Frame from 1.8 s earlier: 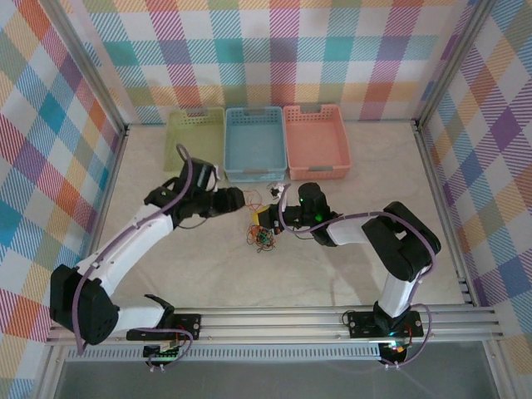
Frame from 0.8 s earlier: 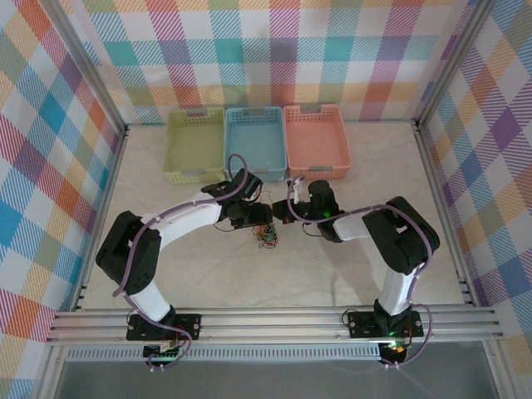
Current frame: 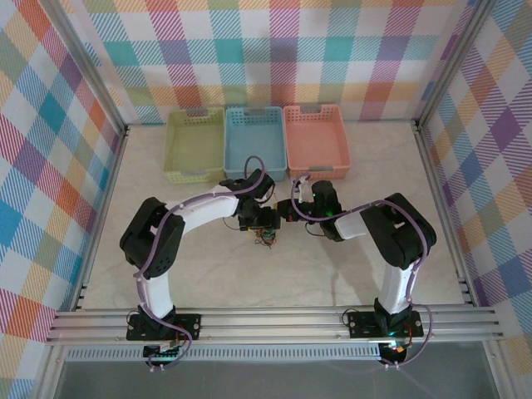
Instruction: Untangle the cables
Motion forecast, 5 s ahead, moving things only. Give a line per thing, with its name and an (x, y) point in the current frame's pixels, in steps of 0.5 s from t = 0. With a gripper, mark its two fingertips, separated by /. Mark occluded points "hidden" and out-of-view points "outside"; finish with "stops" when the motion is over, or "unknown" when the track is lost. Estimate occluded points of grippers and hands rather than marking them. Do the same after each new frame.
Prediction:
orange cable: (267, 224) (266, 221) (274, 215) (283, 210) (291, 208) (296, 211) stops
green cable: (267, 236) (263, 236) (266, 231) (269, 227) (273, 223) (274, 224) (277, 225) stops
black cable: (265, 237) (261, 238) (264, 234) (266, 230) (268, 226) (269, 227) (273, 228) stops
black cable: (265, 238) (261, 239) (264, 235) (266, 231) (267, 227) (268, 229) (271, 229) stops
robot's left gripper: (256, 228)/(275, 227) (258, 230)/(269, 230) (260, 229)/(269, 229) (263, 228)/(270, 228) (265, 228)/(268, 228) (270, 225)/(272, 225) (256, 236)/(270, 235) (260, 215)/(275, 215) (264, 216)/(275, 216) (268, 218)/(278, 220) (268, 223)/(277, 225)
robot's right gripper: (274, 207)/(274, 207) (278, 205)/(279, 205) (292, 194)/(292, 194) (304, 189)/(304, 189) (315, 185)/(316, 185) (329, 182)/(329, 182) (321, 187)/(322, 187) stops

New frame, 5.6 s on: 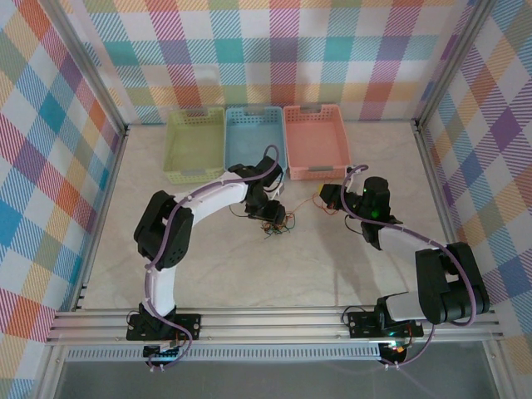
orange cable: (298, 212) (299, 212) (299, 212) (296, 207) (283, 202) (271, 202) (260, 203) (254, 202) (255, 203) (260, 211) (263, 223)
green cable: (280, 224) (281, 224) (281, 224) (275, 215) (278, 206) (286, 209) (294, 215) (294, 213) (298, 214) (298, 219) (294, 217)
black cable: (275, 226) (276, 227) (276, 228) (269, 218) (272, 209) (280, 212) (290, 218) stops
black cable: (273, 228) (273, 229) (274, 229) (267, 220) (268, 211) (277, 214) (287, 219) (286, 217) (290, 218) stops
robot's left gripper: (266, 219)/(279, 222) (271, 222)/(278, 224) (274, 222)/(274, 222) (257, 211)/(257, 211) (195, 200)/(195, 200) (144, 197)/(145, 196) (105, 197)/(105, 197) (70, 196)/(70, 196) (56, 196)/(56, 195) (100, 200)/(101, 199) (180, 221)/(200, 216)
robot's right gripper: (319, 187)/(319, 187) (319, 187)/(319, 187) (319, 187)/(319, 187) (325, 185)/(325, 185) (338, 191)/(338, 191) (347, 194)/(347, 194) (351, 199)/(351, 199) (353, 200)/(354, 200) (363, 202)/(363, 202) (361, 203)/(362, 204) (344, 202)/(344, 202)

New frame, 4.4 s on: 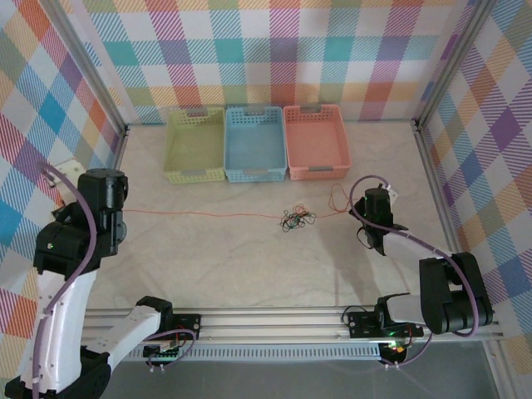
orange cable: (259, 209) (262, 220) (263, 223) (263, 223) (263, 223) (259, 224) (256, 225) (256, 226) (257, 228) (258, 233) (258, 233)
green cable: (299, 219) (295, 217) (294, 217) (294, 217) (294, 217) (292, 210) (289, 205) (283, 207) (277, 211) (270, 216) (270, 218)
black cable: (295, 221) (292, 220) (291, 219) (291, 219) (291, 219) (288, 214) (284, 209) (278, 213) (272, 217) (265, 223) (266, 224)
black cable: (292, 222) (289, 221) (288, 221) (288, 221) (288, 221) (285, 216) (280, 211) (275, 215) (270, 220) (263, 226) (264, 227)
robot's left gripper: (75, 196)/(76, 196) (167, 223)/(185, 218) (261, 208)/(277, 208) (286, 200)/(301, 203) (289, 203)/(297, 206) (292, 204)/(292, 204) (287, 186)/(287, 186) (280, 191)/(281, 191) (277, 196)/(277, 196) (270, 202)/(270, 202) (270, 203)/(270, 204)
robot's right gripper: (365, 203)/(365, 204) (345, 202)/(346, 202) (343, 203)/(343, 203) (343, 203)/(343, 203) (343, 203)/(343, 204) (342, 203)/(343, 204) (320, 186)/(331, 186) (302, 197)/(309, 188) (297, 190)/(304, 177) (285, 195)/(289, 184) (278, 204)/(280, 195)

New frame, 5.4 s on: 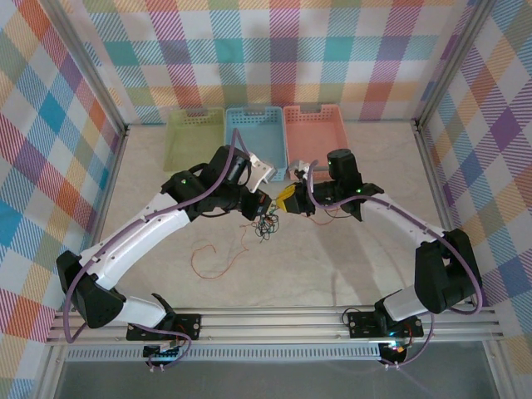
orange cable: (258, 233) (258, 232) (263, 226) (269, 220) (284, 213) (297, 209) stops
green cable: (269, 220) (269, 219) (281, 210) (293, 202) (310, 198) (330, 198) (326, 202) (316, 214) stops
black cable: (266, 224) (263, 224) (265, 213) (267, 203) (243, 200) (139, 238) (180, 236) (225, 222) (248, 234) (258, 225) (258, 216)
black cable: (264, 228) (261, 228) (270, 216) (278, 204) (268, 200) (148, 246) (186, 248) (227, 233) (249, 241) (260, 236) (260, 223)
robot's left gripper: (270, 204)/(270, 204) (269, 205)/(270, 205) (264, 200)/(264, 200) (236, 196)/(236, 196) (177, 189)/(178, 189) (113, 194)/(113, 193) (149, 189)/(150, 189) (207, 181)/(207, 181) (238, 182)/(238, 183) (252, 182)/(252, 182) (255, 181)/(256, 181)
robot's right gripper: (276, 204)/(277, 200) (275, 202)/(276, 201) (288, 207)/(288, 207) (315, 193)/(316, 192) (341, 190)/(342, 190) (358, 193)/(359, 193) (347, 196)/(347, 196) (330, 199)/(338, 199) (285, 218)/(294, 204) (254, 209)/(261, 188) (249, 198)/(249, 197)

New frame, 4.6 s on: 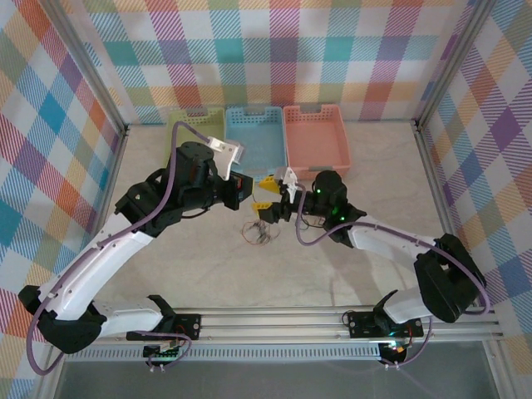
black cable: (259, 222) (258, 214) (263, 224) (275, 227) (280, 228) (283, 228) (286, 232) (285, 225) stops
black cable: (262, 234) (259, 220) (264, 241) (272, 240) (276, 239) (279, 237) (281, 238) (282, 233) stops
robot's left gripper: (254, 181)/(254, 181) (256, 181)/(256, 181) (212, 191)/(238, 194) (242, 217)/(259, 221) (245, 218)/(263, 213) (257, 223)/(270, 215) (261, 225)/(271, 219) (259, 224)/(270, 217) (255, 225)/(268, 216) (260, 226)/(271, 215) (265, 224)/(272, 217)
robot's right gripper: (252, 205)/(259, 186) (249, 198)/(249, 197) (270, 191)/(270, 190) (279, 192)/(279, 191) (279, 197)/(279, 197) stops

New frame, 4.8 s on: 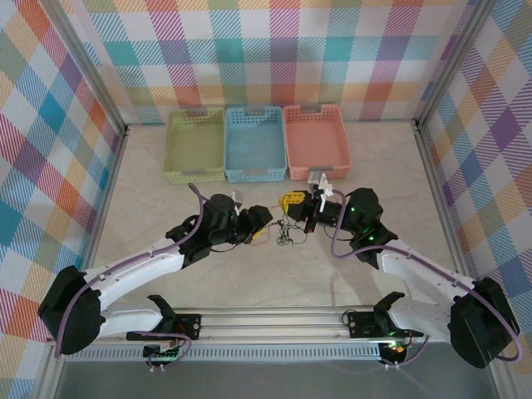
black cable: (286, 224) (284, 224) (283, 223) (272, 209) (278, 204) (272, 210) (262, 219) (251, 219) (240, 217) (229, 213) (241, 221)
black cable: (283, 233) (281, 232) (279, 232) (276, 216) (289, 209) (294, 216) (295, 225) (292, 228) (289, 227) (282, 219) (269, 232)
robot's left gripper: (265, 226)/(273, 217) (267, 221)/(269, 219) (262, 218)/(262, 218) (224, 211)/(224, 211) (191, 213)/(192, 213) (166, 208)/(167, 208) (130, 205)/(131, 204) (94, 200)/(94, 199) (65, 195)/(65, 195) (30, 194)/(30, 193) (27, 187)/(28, 186)
robot's right gripper: (280, 201)/(280, 200) (280, 201)/(280, 200) (285, 199)/(285, 198) (316, 189)/(316, 189) (348, 180)/(348, 180) (375, 186)/(375, 186) (392, 194)/(393, 195) (403, 202)/(403, 202) (406, 205)/(406, 206) (415, 211)/(416, 211) (419, 213)/(420, 213)

